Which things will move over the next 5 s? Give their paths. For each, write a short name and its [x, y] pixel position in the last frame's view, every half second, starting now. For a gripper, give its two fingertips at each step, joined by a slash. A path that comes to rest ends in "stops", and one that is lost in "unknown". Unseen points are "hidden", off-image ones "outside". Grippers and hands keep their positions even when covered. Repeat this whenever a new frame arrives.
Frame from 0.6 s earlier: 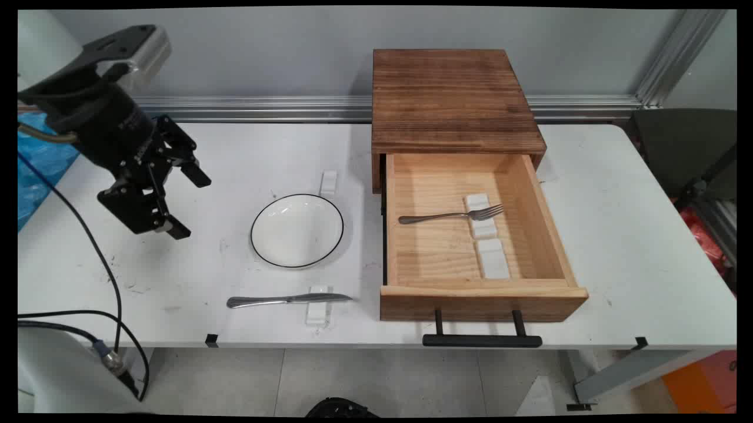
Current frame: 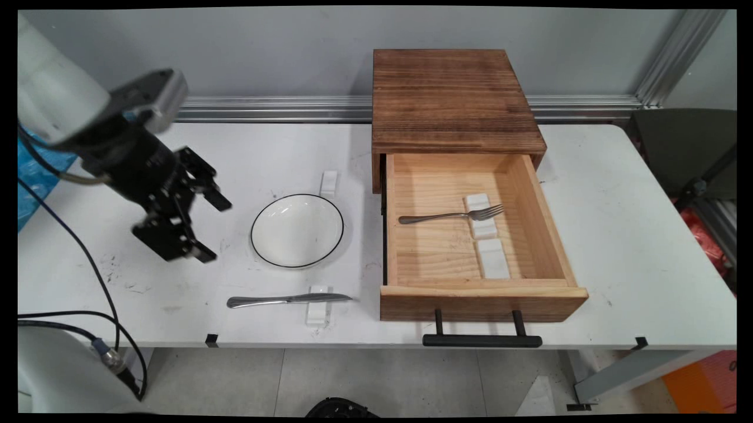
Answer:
silver table knife: [289, 300] [289, 300] [289, 300] [289, 300] [289, 300] [289, 300] [289, 302] [277, 303] [257, 291] [242, 263] [273, 232]
black robot gripper: [227, 207]/[212, 258] [251, 231]/[239, 282] [275, 255]/[267, 305] [282, 267]/[275, 315] [286, 276]/[280, 324] [288, 288]/[284, 318] [289, 298]/[288, 308] [278, 300]/[277, 309] [260, 287]/[258, 297] [246, 261]/[243, 271] [275, 229]/[272, 239]

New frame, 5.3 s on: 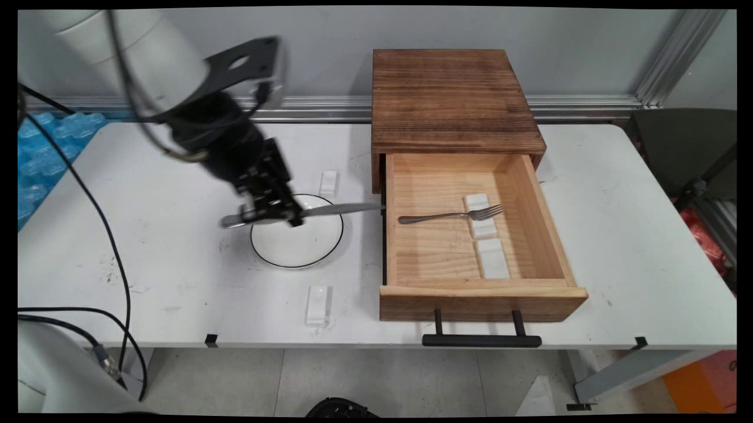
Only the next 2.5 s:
silver table knife: [301, 214] [402, 200] [460, 217] [474, 238] [477, 252] [474, 258]
black robot gripper: [301, 211]/[299, 222] [396, 200]/[395, 211] [453, 217]/[454, 228] [466, 237]/[467, 248] [471, 251]/[472, 263] [471, 257]/[472, 269]

